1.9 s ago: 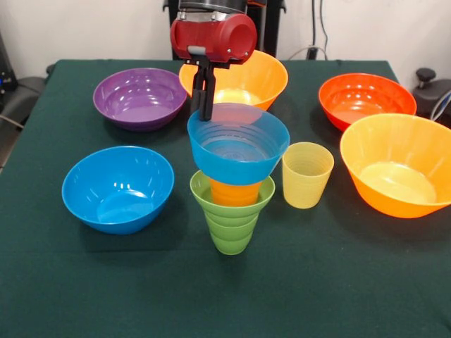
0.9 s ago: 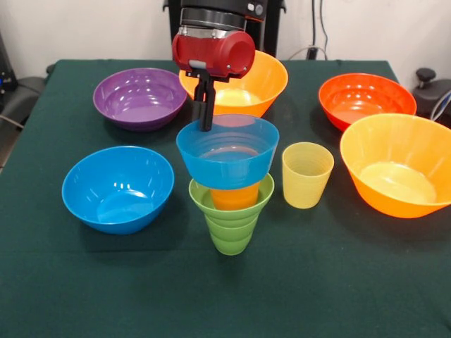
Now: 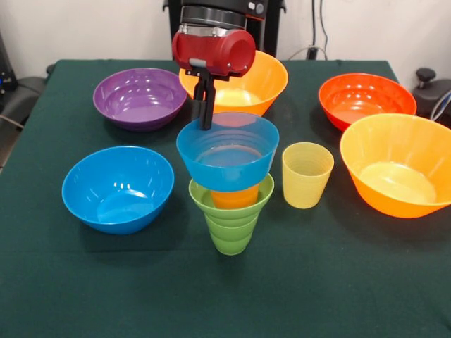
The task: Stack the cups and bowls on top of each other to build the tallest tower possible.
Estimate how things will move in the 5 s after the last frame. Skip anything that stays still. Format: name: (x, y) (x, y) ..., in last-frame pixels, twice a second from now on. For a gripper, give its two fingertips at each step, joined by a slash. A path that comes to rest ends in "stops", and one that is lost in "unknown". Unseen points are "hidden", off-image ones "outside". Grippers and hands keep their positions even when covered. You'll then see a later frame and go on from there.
translucent blue bowl: (228, 151) (233, 156) (235, 161) (219, 166) (197, 164) (201, 163) (217, 163) (229, 163) (233, 162) (234, 158) (234, 155)
gripper: (198, 124)/(198, 124) (202, 124)/(202, 124) (193, 133)/(193, 133) (181, 138)/(181, 138) (158, 135)/(158, 135) (160, 134)/(160, 134) (173, 135)/(173, 135) (185, 135)/(185, 135) (189, 135)/(189, 135) (190, 132)/(190, 132) (191, 127)/(191, 127)

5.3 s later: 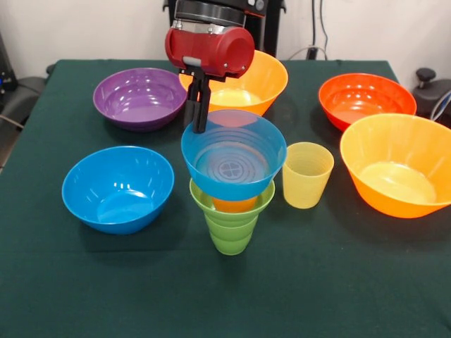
gripper: (190, 127)/(190, 127) (189, 127)/(189, 127) (193, 124)/(193, 124) (194, 124)/(194, 124) (194, 124)/(194, 124) (196, 123)/(196, 123) (197, 122)/(197, 122) (196, 121)/(196, 121) (204, 124)/(184, 115) (205, 124)/(185, 114) (197, 108)/(178, 99)

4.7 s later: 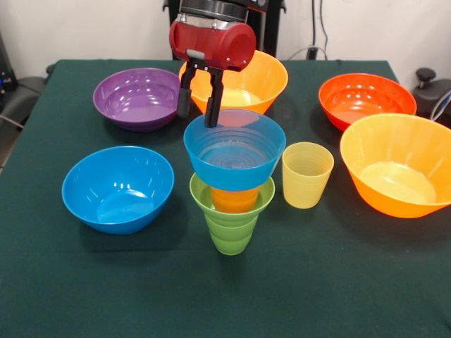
gripper: (203, 122)/(183, 113) (189, 86)/(169, 78) (127, 6)/(108, 4) outside outside outside outside (21, 84)/(3, 81) (46, 111)/(27, 108) (81, 136)/(61, 134) (124, 163)/(105, 161)

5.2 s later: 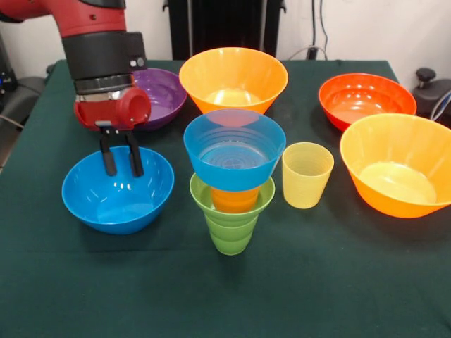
opaque blue bowl: (118, 189) (118, 189) (113, 188) (111, 188) (111, 188) (111, 188) (113, 185) (110, 182) (109, 181) (114, 191) (115, 194)
gripper: (137, 169)/(118, 167) (147, 177)/(129, 176) (105, 168)/(88, 166) (26, 138)/(12, 135) (25, 137)/(10, 134) (55, 153)/(40, 150) (87, 170)/(72, 168) (87, 183)/(71, 180) (97, 189)/(81, 186) (81, 175)/(64, 172) (48, 161)/(30, 158)

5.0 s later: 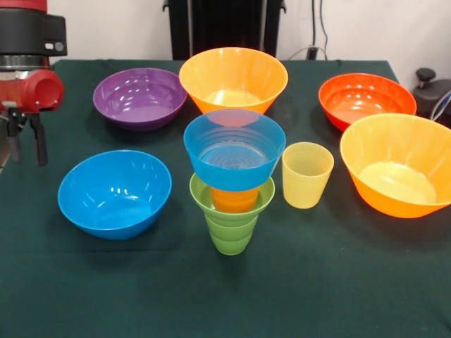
opaque blue bowl: (115, 194) (115, 194) (115, 194) (115, 194) (115, 194) (115, 194) (115, 194) (116, 194) (113, 195) (113, 196) (97, 192)
gripper: (48, 161)/(30, 158) (78, 167)/(57, 164) (109, 174)/(87, 172) (102, 174)/(81, 172) (82, 169)/(62, 166) (83, 170)/(64, 167) (96, 174)/(78, 171) (90, 173)/(73, 170) (80, 171)/(80, 171) (80, 172)/(80, 172) (69, 166)/(69, 166)

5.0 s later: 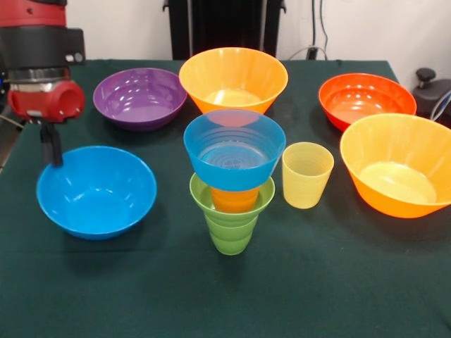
opaque blue bowl: (97, 192) (38, 151) (8, 121) (8, 114) (0, 59) hidden hidden hidden hidden hidden hidden
gripper: (69, 166)/(69, 166) (7, 115)/(7, 115) outside outside outside outside outside outside outside outside outside

